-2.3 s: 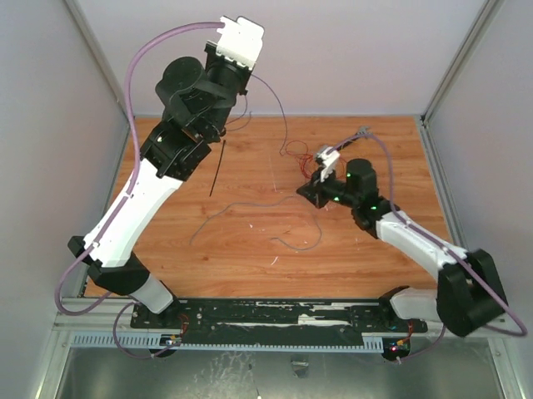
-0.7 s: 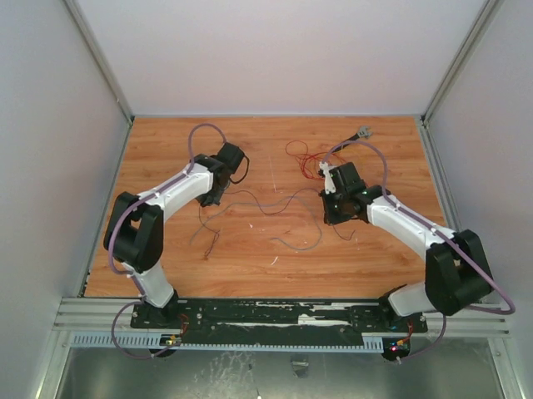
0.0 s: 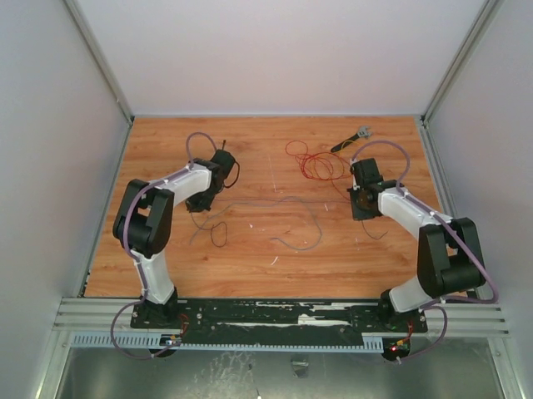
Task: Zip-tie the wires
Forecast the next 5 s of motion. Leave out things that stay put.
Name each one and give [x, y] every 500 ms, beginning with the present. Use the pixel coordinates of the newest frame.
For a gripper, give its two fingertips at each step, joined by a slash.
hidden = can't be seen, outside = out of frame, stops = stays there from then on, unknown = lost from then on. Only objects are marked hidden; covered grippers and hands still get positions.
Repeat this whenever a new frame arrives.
dark purple wire: [272, 209] [272, 209] [273, 209] [276, 209] [279, 209] [282, 209] [282, 209] stops
left gripper: [196, 211]/[199, 211] [189, 209]/[192, 210] [192, 213]/[196, 214] [192, 211]/[202, 214] [192, 208]/[209, 214] [192, 205]/[216, 214] [192, 204]/[217, 214] [191, 204]/[216, 213] [189, 200]/[216, 209] [195, 173]/[218, 184] [207, 114]/[220, 133]
right gripper: [360, 219]/[363, 219] [362, 224]/[366, 224] [363, 225]/[366, 225] [336, 213]/[336, 218] [301, 198]/[297, 209] [266, 183]/[258, 199] [245, 183]/[238, 196] [234, 186]/[231, 192] [235, 178]/[232, 188] [259, 162]/[258, 182] [307, 140]/[311, 158]

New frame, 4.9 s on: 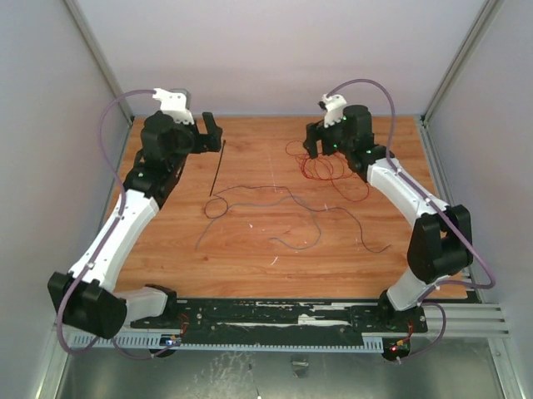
long red wire: [323, 167] [323, 167] [325, 156] [335, 112] [336, 102] [346, 95] [358, 96] [364, 97] [363, 99] [345, 112] [327, 126]
coiled red wire: [324, 166] [324, 166] [325, 168] [328, 175] [327, 176] [327, 178] stops
left gripper: [207, 114]/[219, 133] [207, 116]/[225, 133] [212, 116]/[234, 131] [231, 111]/[255, 123] [286, 137]/[304, 152] [317, 141]/[327, 153] [327, 148]/[332, 155] [328, 154]/[330, 157] [322, 156]/[324, 159] [290, 152]/[293, 154] [258, 148]/[262, 150]
right gripper: [307, 138]/[311, 157] [308, 154]/[311, 163] [316, 143]/[319, 145] [345, 55]/[347, 58] [349, 41]/[350, 45] [370, 35]/[371, 39] [399, 33]/[399, 37] [414, 33]/[414, 37] [414, 40]/[414, 44] [402, 82]/[402, 87] [390, 125]/[391, 129]

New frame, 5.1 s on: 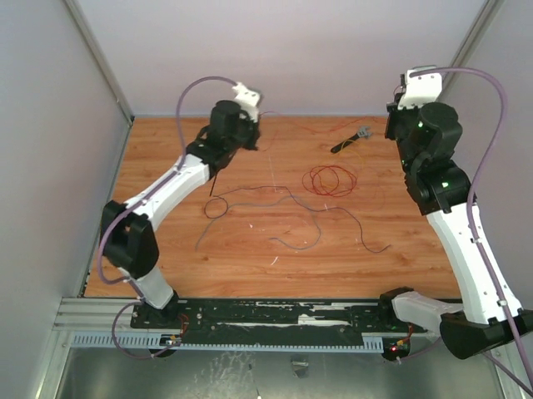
long red wire: [323, 129] [289, 157] [278, 186] [277, 198] stops
left gripper: [252, 147]/[256, 149] [193, 172]/[196, 172] [185, 195]/[189, 195] [189, 205]/[192, 205] [192, 213]/[196, 213] [191, 218]/[201, 219] [183, 214]/[207, 218] [185, 209]/[210, 214] [186, 210]/[212, 215] [195, 211]/[219, 215] [201, 206]/[222, 207]
right gripper: [388, 133]/[389, 137] [388, 164]/[389, 167] [372, 196]/[374, 200] [366, 211]/[367, 214] [365, 216]/[367, 220] [361, 219]/[367, 223] [355, 215]/[373, 221] [354, 206]/[374, 212] [350, 204]/[370, 209] [339, 198]/[359, 205] [326, 191]/[348, 200]

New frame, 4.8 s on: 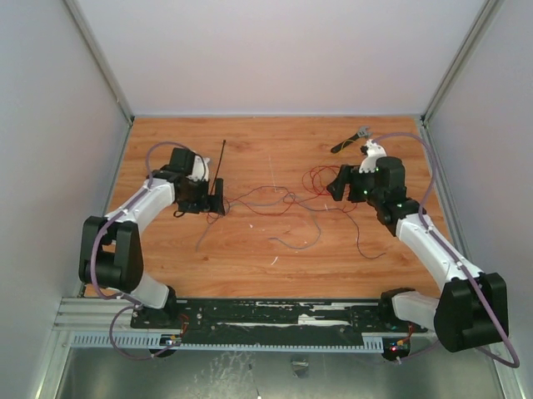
yellow wire: [350, 153] [350, 153] [350, 153] hidden [350, 153] [350, 153] [353, 147] [364, 106] [350, 76] [341, 108] [330, 121]
left gripper: [203, 211]/[224, 214] [200, 202]/[220, 202] [202, 199]/[221, 199] [184, 148]/[216, 161] [184, 138]/[212, 149] [186, 140]/[212, 149] [188, 138]/[212, 146] [199, 128]/[219, 135] [233, 131]/[248, 142] [260, 125]/[270, 143] [297, 127]/[304, 147]
right gripper: [331, 191]/[351, 201] [314, 190]/[337, 199] [273, 189]/[296, 197] [318, 165]/[337, 169] [345, 157]/[362, 158] [350, 157]/[364, 158] [358, 150]/[361, 151] [379, 89]/[381, 92] [382, 42]/[382, 46] [364, 64]/[364, 67] [350, 76]/[349, 79]

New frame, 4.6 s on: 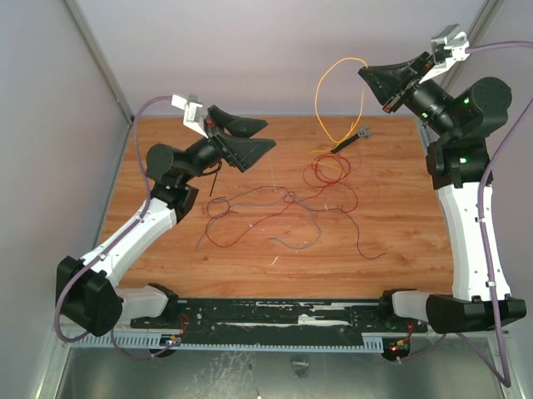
yellow wire: [338, 116] [327, 123] [328, 127] [309, 138] [304, 127] [312, 119] [303, 126] [311, 120] [310, 115] [305, 118] [306, 124]
left gripper: [267, 123]/[276, 144] [307, 128]/[313, 147] [316, 134]/[319, 141] [306, 112]/[308, 116] [305, 84]/[308, 89] [307, 79]/[310, 84] [309, 63]/[311, 68] [306, 57]/[309, 62] [301, 55]/[305, 60] stops
right gripper: [360, 69]/[359, 72] [347, 78]/[345, 82] [351, 80]/[350, 83] [337, 116]/[336, 120] [338, 122]/[319, 142] [389, 123]/[354, 138] [349, 159]/[325, 181] [319, 178]/[302, 202] [305, 179]/[288, 201] [306, 172]/[288, 195] [305, 169]/[288, 192]

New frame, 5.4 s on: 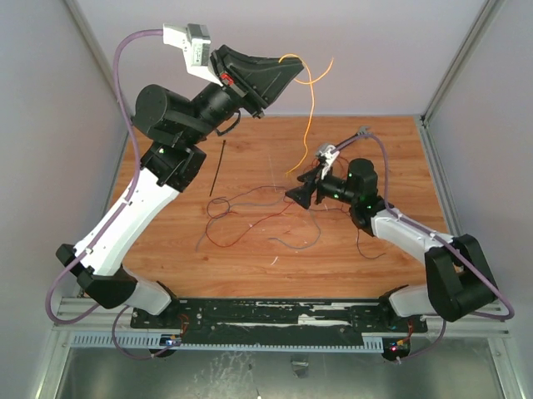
yellow wire: [306, 121] [286, 140] [290, 170] [291, 191] [292, 205] [292, 211] stops
left gripper: [300, 60]/[303, 66] [254, 73]/[257, 78] [215, 155]/[218, 156] [215, 184]/[219, 184] [216, 204]/[219, 204] [216, 212]/[219, 212] [213, 220]/[216, 220] [210, 223]/[215, 224] [202, 216]/[222, 223] [203, 208]/[224, 215] [204, 200]/[226, 206]
right gripper: [297, 177]/[285, 194] [318, 179]/[317, 181] [362, 196]/[364, 199] [363, 207]/[365, 210] [361, 215]/[363, 218] [356, 218]/[359, 220] [353, 218]/[357, 219] [353, 217]/[359, 218] [354, 206]/[368, 208] [341, 194]/[356, 195] [328, 182]/[345, 182]

